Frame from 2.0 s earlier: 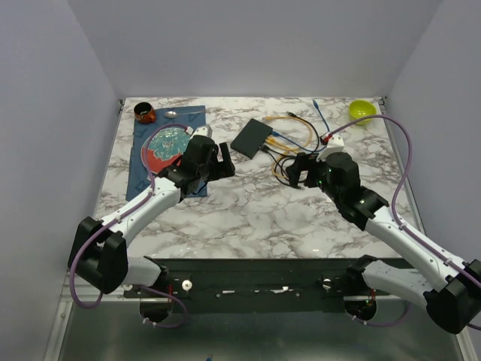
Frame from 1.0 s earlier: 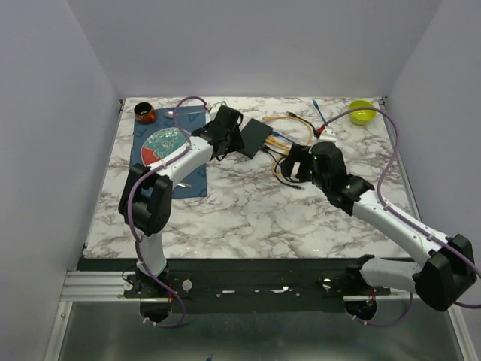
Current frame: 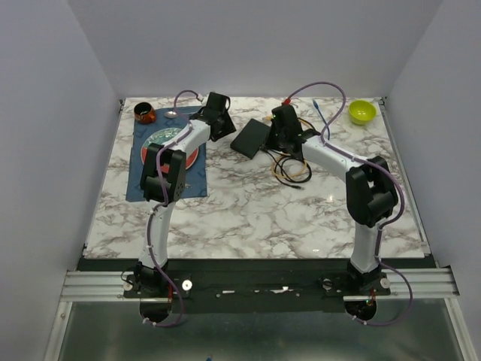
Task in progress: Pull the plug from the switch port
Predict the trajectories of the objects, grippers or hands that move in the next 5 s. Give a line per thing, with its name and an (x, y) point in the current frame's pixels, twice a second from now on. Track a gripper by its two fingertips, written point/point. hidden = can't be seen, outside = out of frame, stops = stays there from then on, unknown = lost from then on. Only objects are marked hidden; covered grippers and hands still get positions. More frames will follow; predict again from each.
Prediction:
black network switch: (252, 138) (252, 138) (252, 138) (252, 138) (253, 137) (258, 134) (263, 138) (263, 138) (262, 141) (261, 143) (258, 152)
blue ethernet cable: (310, 135) (310, 135) (310, 135) (310, 135) (310, 142) (309, 165) (302, 187) (302, 187) (301, 190) (299, 192) (298, 201)
curved yellow ethernet cable: (291, 134) (291, 134) (291, 134) (291, 134) (291, 136) (292, 149) (293, 170) (293, 170) (292, 173) (290, 176) (287, 184)
looped yellow ethernet cable: (287, 160) (287, 160) (287, 160) (287, 160) (285, 162) (270, 168) (255, 174) (254, 175) (253, 179) (251, 183) (247, 191)
coiled black ethernet cable: (290, 169) (290, 169) (290, 169) (290, 169) (286, 171) (267, 178) (249, 182) (249, 183) (247, 186) (246, 189) (240, 197)
curved black ethernet cable: (297, 141) (297, 141) (297, 141) (297, 141) (296, 143) (292, 159) (289, 176) (288, 177) (286, 180) (284, 183) (280, 193)
robot's left gripper: (223, 135)/(232, 131) (227, 141)/(234, 137) (219, 145)/(226, 141) (230, 158)/(237, 154) (233, 155)/(239, 150) (235, 150)/(242, 145) (228, 159)/(236, 154) (233, 158)/(245, 152) (237, 167)/(247, 163) (233, 177)/(242, 173) (224, 182)/(233, 178)
robot's right gripper: (265, 143)/(265, 143) (262, 151)/(262, 151) (281, 130)/(281, 130) (290, 132)/(290, 132) (288, 145)/(288, 145) (286, 165)/(286, 165) (282, 178)/(282, 178) (276, 148)/(285, 152) (279, 165)/(282, 166) (274, 174)/(275, 174) (267, 186)/(277, 189)

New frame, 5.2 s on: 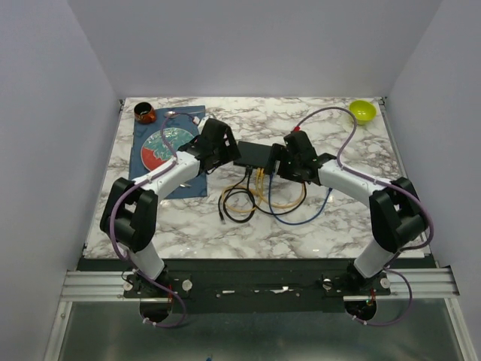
robot's left gripper: (218, 162)/(238, 155) (231, 145)/(244, 137) (251, 136)/(258, 133) (249, 153)/(251, 152) (247, 156)/(250, 155) (241, 148)/(246, 146) (253, 151)/(253, 151) (243, 154)/(243, 154) (225, 151)/(225, 151) (232, 157)/(232, 157) (234, 164)/(234, 164)
robot's right gripper: (265, 172)/(286, 177) (275, 169)/(291, 173) (280, 163)/(280, 163) (279, 165)/(279, 165) (290, 152)/(290, 152) (278, 163)/(288, 169) (269, 169)/(279, 175) (272, 171)/(278, 177) (280, 159)/(280, 159) (283, 166)/(283, 166) (281, 160)/(281, 160)

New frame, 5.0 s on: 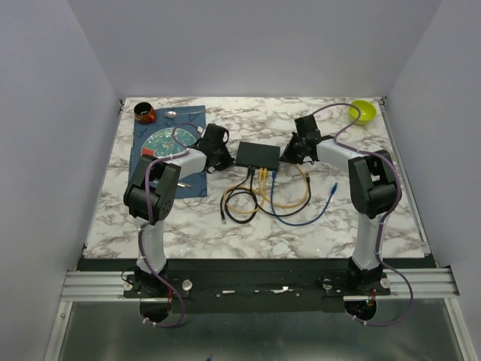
robot's left gripper: (234, 164)/(234, 164) (232, 167)/(232, 167) (222, 153)/(233, 146) (216, 139)/(235, 128) (212, 146)/(227, 132) (242, 145)/(254, 140) (252, 149)/(252, 149) (250, 155)/(250, 155) stops
robot's right gripper: (281, 160)/(281, 160) (276, 158)/(276, 158) (284, 155)/(294, 160) (283, 150)/(303, 159) (282, 150)/(301, 159) (269, 161)/(283, 168) (267, 166)/(275, 172) (269, 169)/(275, 174) (269, 167)/(273, 171) stops

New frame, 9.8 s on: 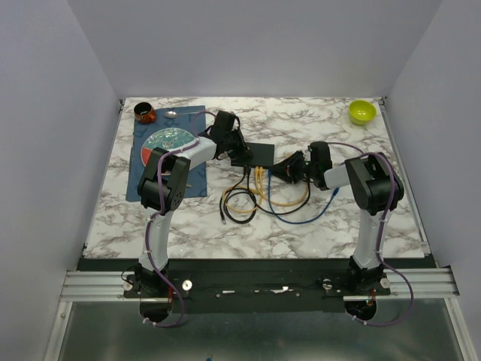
blue ethernet cable: (299, 204) (299, 204) (299, 204) (299, 204) (299, 204) (299, 204) (298, 211) (306, 195) (315, 194) stops
robot's left gripper: (252, 155)/(252, 155) (253, 155)/(253, 155) (256, 157)/(256, 157) (267, 166)/(267, 166) (267, 169)/(267, 169) (267, 169)/(267, 169) (269, 163)/(269, 163) (258, 154)/(259, 154) (255, 155)/(256, 154) (248, 159)/(250, 157) (239, 166)/(243, 162)
robot's right gripper: (271, 168)/(273, 172) (271, 169)/(272, 170) (272, 169)/(272, 170) (272, 169)/(273, 170) (273, 169)/(273, 170) (272, 170)/(273, 171) (270, 181)/(270, 182) (296, 142)/(296, 142) (332, 147)/(332, 148) (342, 146)/(350, 154) (305, 156)/(317, 162)

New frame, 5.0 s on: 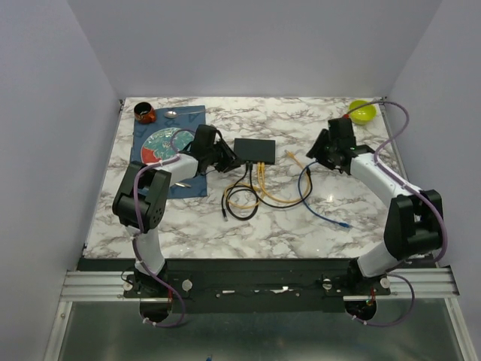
blue ethernet cable: (318, 191) (316, 192) (312, 189) (308, 168) (319, 135) (330, 148) (360, 177) (355, 186) stops
robot's left gripper: (240, 165)/(243, 162) (230, 174)/(244, 161) (231, 180)/(246, 168) (231, 179)/(245, 167) (231, 179)/(245, 167) (232, 178)/(246, 166) (231, 179)/(245, 167) (234, 158)/(248, 147) (235, 135)/(248, 128) (236, 142)/(246, 138) (240, 149)/(248, 145)
robot's right gripper: (309, 155)/(320, 161) (295, 169)/(308, 174) (293, 180)/(293, 180) (284, 144)/(284, 144) (311, 125)/(311, 125) (313, 118)/(313, 118) (349, 159)/(355, 166) (297, 145)/(313, 154) (271, 157)/(279, 160) (262, 162)/(269, 166) (259, 164)/(266, 169)

